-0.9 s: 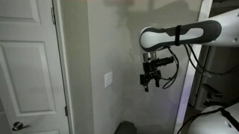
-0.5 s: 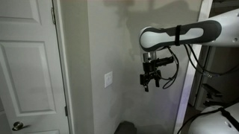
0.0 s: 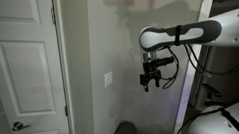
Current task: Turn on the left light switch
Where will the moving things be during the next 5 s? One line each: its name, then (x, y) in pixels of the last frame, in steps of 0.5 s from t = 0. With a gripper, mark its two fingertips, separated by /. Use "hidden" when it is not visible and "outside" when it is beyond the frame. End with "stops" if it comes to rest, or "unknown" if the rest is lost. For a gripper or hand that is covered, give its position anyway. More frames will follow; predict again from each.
gripper: (158, 87)/(147, 91) (155, 87)/(145, 91) (143, 85)/(134, 88) (135, 86)/(128, 88) (127, 88)/(121, 90) (127, 87)/(121, 89) (128, 83)/(122, 85) (125, 82)/(122, 84) (118, 81)/(118, 82) stops

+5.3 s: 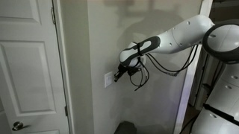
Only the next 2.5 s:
gripper: (116, 81)/(115, 81) (112, 79)/(112, 79) (109, 80)/(109, 80) (108, 80)/(108, 80) (111, 81)/(111, 81) (114, 84)/(114, 84)

